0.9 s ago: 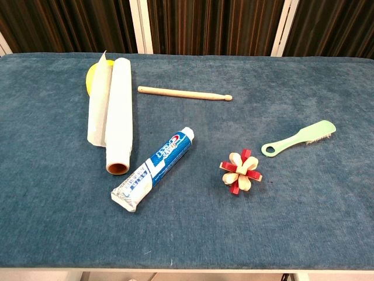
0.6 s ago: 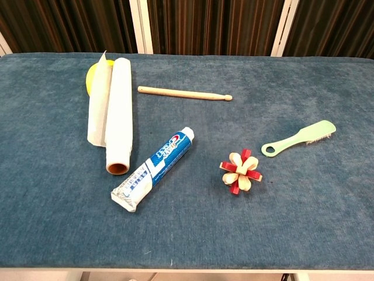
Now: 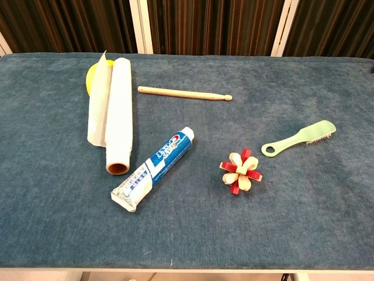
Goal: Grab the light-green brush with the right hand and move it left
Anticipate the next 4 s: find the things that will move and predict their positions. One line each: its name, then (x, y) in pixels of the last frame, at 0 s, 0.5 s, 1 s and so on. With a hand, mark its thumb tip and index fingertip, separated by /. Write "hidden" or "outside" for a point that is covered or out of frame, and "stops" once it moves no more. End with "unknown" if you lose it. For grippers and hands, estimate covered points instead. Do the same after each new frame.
light-green brush: (301, 137) (301, 137) (301, 137) (301, 137) (301, 137) (301, 138) (300, 133) (299, 125) (282, 94)
right robot hand: outside (325, 131)/(290, 100) (317, 146)/(293, 124) (308, 147)/(291, 132) (300, 148)/(290, 137) (298, 148)/(290, 138) (295, 142)/(289, 135) (292, 134)/(288, 128) (276, 101)/(271, 95)

